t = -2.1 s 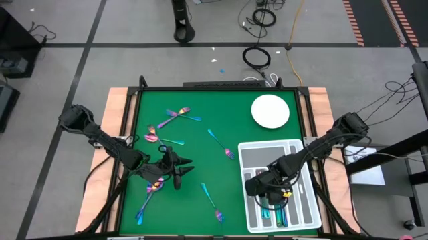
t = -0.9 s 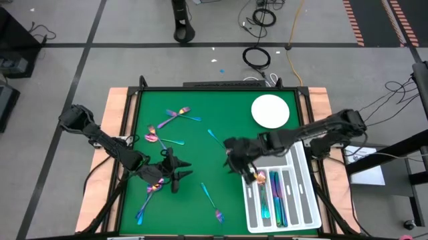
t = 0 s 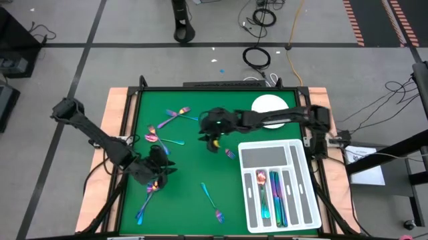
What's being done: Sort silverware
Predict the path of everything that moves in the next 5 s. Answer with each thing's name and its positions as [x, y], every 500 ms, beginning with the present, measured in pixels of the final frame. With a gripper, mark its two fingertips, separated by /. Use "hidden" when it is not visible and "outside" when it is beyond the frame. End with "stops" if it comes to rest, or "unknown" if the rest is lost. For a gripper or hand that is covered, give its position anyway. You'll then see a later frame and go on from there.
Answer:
iridescent spoon with teal handle: [163, 140] [163, 140] [163, 140] [163, 140] [163, 141] [168, 139] [175, 135] [182, 132] [195, 131] [211, 131] [228, 139]
iridescent fork with dark blue handle: [158, 139] [158, 139] [158, 139] [158, 139] [158, 139] [164, 139] [168, 135] [167, 142] stops
robot's right gripper: [198, 139]/[199, 134] [172, 140]/[173, 135] [168, 140]/[169, 136] [170, 143]/[171, 138] [172, 142]/[173, 142] [177, 138]/[177, 138] [181, 133]/[181, 133] [187, 130]/[187, 130] [194, 130]/[194, 130] [211, 130]/[211, 130] [227, 137]/[227, 137]

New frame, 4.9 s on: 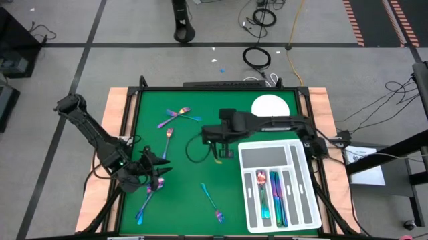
iridescent spoon with teal handle: [225, 133] [241, 161] [256, 174] [262, 186] [263, 190] [263, 191] [263, 192] [263, 193] hidden [263, 193] [263, 193]
robot's left gripper: [170, 162]/[172, 168] [171, 161]/[173, 168] [175, 155]/[177, 162] [177, 146]/[180, 152] [178, 140]/[181, 146] [179, 138]/[182, 145] [180, 140]/[183, 147] [180, 140]/[183, 147] [181, 142]/[183, 149] [181, 159]/[182, 166] [180, 176]/[181, 183]
robot's right gripper: [223, 134]/[223, 134] [248, 159]/[248, 159] [268, 177]/[268, 177] [274, 187]/[274, 187] [276, 190]/[276, 190] [276, 192]/[276, 192] [270, 197]/[273, 195] [267, 199]/[272, 193] [257, 197]/[261, 191] [218, 204]/[219, 196] [203, 210]/[200, 202]

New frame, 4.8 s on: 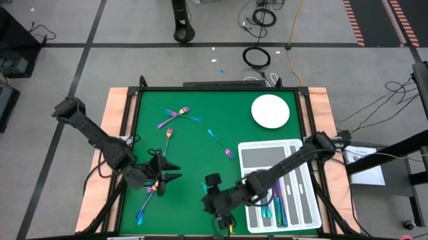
iridescent spoon with blue handle: [151, 195] hidden hidden [151, 195] [151, 195] [151, 195] [151, 195] [152, 194] [153, 192] [159, 185] [171, 177]
robot's left gripper: [181, 169]/[182, 175] [172, 185]/[173, 191] [156, 197]/[160, 203] [149, 195]/[153, 200] [152, 192]/[156, 197] [150, 190]/[155, 195] [150, 190]/[155, 194] [151, 190]/[155, 193] [154, 189]/[154, 189] [162, 182]/[162, 182] [173, 175]/[173, 175]
robot's right gripper: [203, 210]/[201, 202] [205, 204]/[203, 197] [210, 201]/[208, 194] [213, 207]/[210, 199] [213, 206]/[210, 199] [213, 206]/[210, 199] [213, 206]/[210, 199] [213, 206]/[210, 199] [213, 206]/[210, 199] [213, 206]/[210, 199] [197, 204]/[196, 195]

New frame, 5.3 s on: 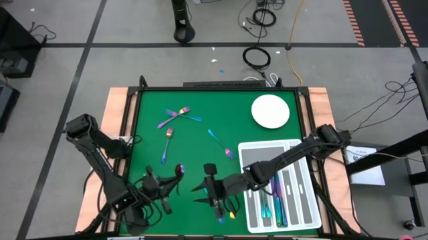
iridescent spoon with blue handle: [179, 177] [193, 187] [197, 191] [201, 191] [218, 180] [236, 178] [254, 182] [259, 186] [261, 188] [263, 191] [263, 191]
robot's left gripper: [181, 177]/[181, 177] [196, 189]/[196, 190] [199, 192]/[199, 193] [198, 192]/[199, 196] [178, 165]/[182, 174] [171, 155]/[176, 163] [173, 151]/[178, 159] [175, 153]/[179, 162] [180, 159]/[183, 168] [182, 163]/[185, 172] [182, 163]/[185, 172]
robot's right gripper: [193, 200]/[192, 191] [190, 201]/[188, 192] [190, 200]/[189, 197] [192, 196]/[192, 196] [213, 182]/[213, 181] [240, 176]/[241, 176] [257, 183]/[257, 183] [260, 198]/[260, 198] [264, 198]/[264, 198] [265, 197]/[267, 196] [260, 199]/[266, 196]

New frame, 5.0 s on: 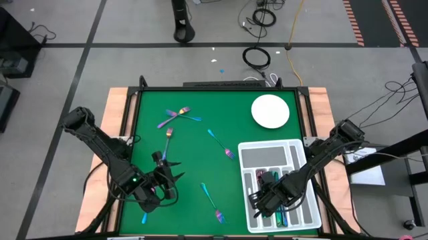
robot's left gripper: [182, 163]/[185, 172] [182, 163]/[185, 172] [182, 163]/[185, 172] [182, 164]/[185, 173] [171, 159]/[175, 168] [165, 162]/[168, 171] stops
robot's right gripper: [260, 199]/[266, 196] [260, 198]/[267, 196] [252, 189]/[258, 184] [230, 178]/[235, 171] [217, 171]/[220, 164] [205, 174]/[209, 168] [198, 187]/[202, 181] [203, 195]/[207, 189] [208, 203]/[212, 196] [212, 208]/[216, 202] [212, 204]/[212, 204]

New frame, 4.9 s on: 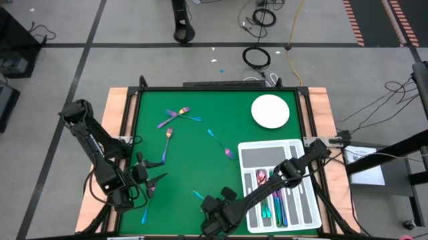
iridescent fork with teal handle: [211, 204] [208, 199] [221, 189] [230, 191] [237, 199] [253, 193] [268, 192] [258, 196] [253, 200] [252, 204] [252, 205]
robot's left gripper: [165, 164]/[168, 173] [165, 164]/[168, 173] [165, 164]/[168, 173] [165, 164]/[168, 173] [165, 165]/[168, 174] [166, 166]/[168, 175] [169, 159]/[173, 168] [174, 159]/[178, 166] stops
robot's right gripper: [213, 205]/[213, 204] [209, 197]/[209, 197] [225, 183]/[225, 183] [234, 196]/[234, 196] [241, 205]/[241, 205] [255, 190]/[255, 190] [267, 190]/[267, 190] [257, 196]/[257, 196] [251, 195]/[251, 195] [251, 199]/[250, 199] [251, 199]/[249, 199]

